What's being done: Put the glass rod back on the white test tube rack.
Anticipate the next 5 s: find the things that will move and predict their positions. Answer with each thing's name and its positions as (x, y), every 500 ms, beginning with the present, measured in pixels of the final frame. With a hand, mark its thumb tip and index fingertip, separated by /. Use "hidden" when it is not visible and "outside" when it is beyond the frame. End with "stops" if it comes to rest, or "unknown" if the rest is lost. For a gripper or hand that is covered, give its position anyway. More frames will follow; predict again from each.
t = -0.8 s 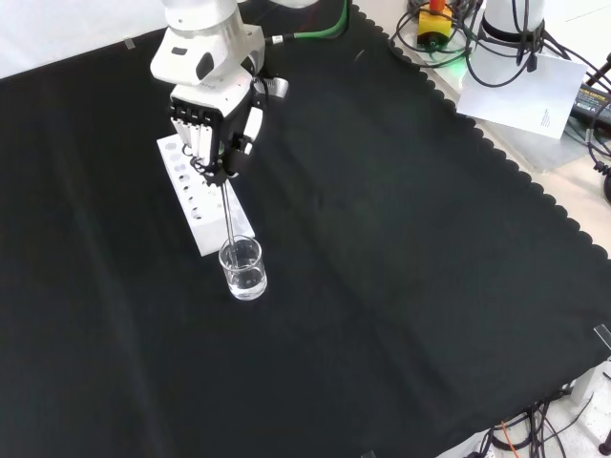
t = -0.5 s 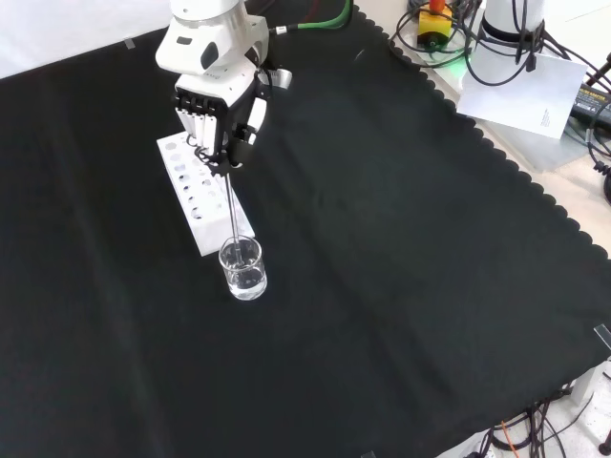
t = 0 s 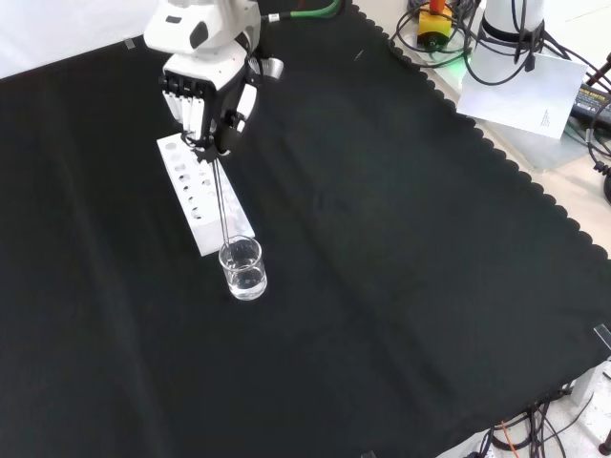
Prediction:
glass rod: (221, 202) (221, 161) (200, 113) (185, 96) (177, 104) (173, 117) (180, 125) (181, 136) (183, 146) (185, 156) (185, 159)
five-fingered robot hand: (221, 149)/(209, 157) (225, 101)/(214, 109) (204, 50)/(191, 55) (188, 36)/(173, 41) (178, 47)/(163, 52) (172, 63)/(157, 68) (179, 72)/(162, 77) (179, 86)/(163, 90) (180, 99)/(165, 103) (182, 109)/(168, 114) (182, 113)/(168, 119)

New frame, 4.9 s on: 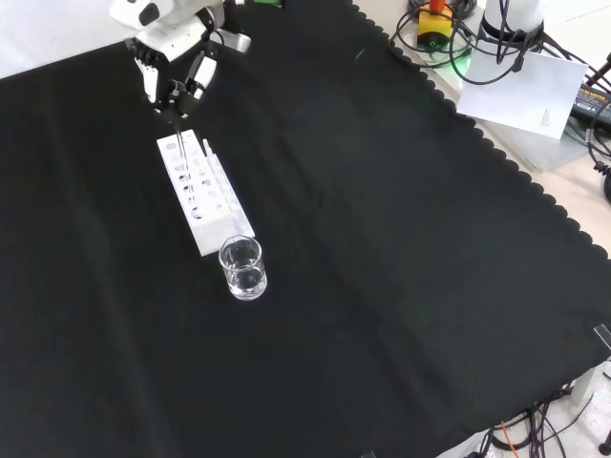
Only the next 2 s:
five-fingered robot hand: (182, 113)/(169, 118) (180, 115)/(166, 121) (184, 118)/(171, 124) (193, 125)/(146, 131) (196, 122)/(123, 129)

